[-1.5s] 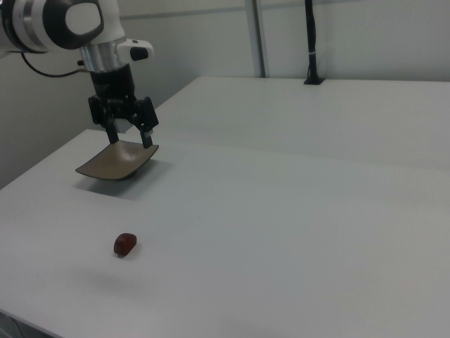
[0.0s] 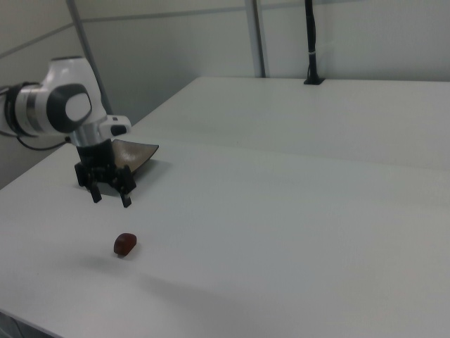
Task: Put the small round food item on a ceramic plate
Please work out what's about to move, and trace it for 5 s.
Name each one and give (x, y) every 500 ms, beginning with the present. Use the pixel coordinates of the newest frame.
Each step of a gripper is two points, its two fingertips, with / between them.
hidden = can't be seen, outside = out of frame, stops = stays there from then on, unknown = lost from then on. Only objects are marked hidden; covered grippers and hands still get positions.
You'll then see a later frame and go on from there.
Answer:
small reddish-brown food item: (125, 244) (125, 244) (125, 244) (125, 244) (126, 240) (128, 231) (127, 213) (119, 170) (110, 150) (107, 151) (113, 158)
gripper: (127, 206)/(100, 202) (129, 225)/(103, 219) (129, 235)/(103, 229) (135, 243)/(113, 241) (129, 247)/(120, 246) (127, 243)/(123, 243) (130, 218)/(127, 217) (120, 165)/(117, 165) (109, 152)/(105, 152) (107, 151)/(103, 150) (118, 156)/(114, 155)

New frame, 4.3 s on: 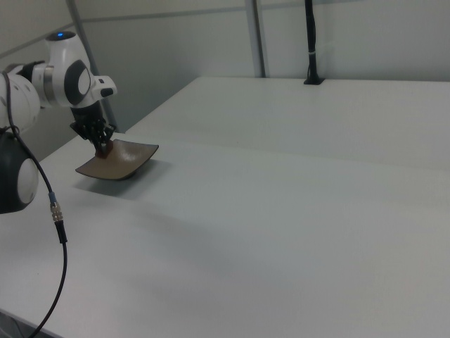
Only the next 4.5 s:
small reddish-brown food item: (104, 148) (110, 155) (117, 163) (121, 165) stops
gripper: (105, 151)/(101, 150) (113, 152)/(109, 151) (121, 167)/(116, 166) (124, 167)/(112, 163) (129, 153)/(106, 147) (131, 124)/(109, 116) (127, 135)/(106, 127) (136, 145)/(107, 138) (135, 146)/(105, 140) (146, 146)/(117, 139)

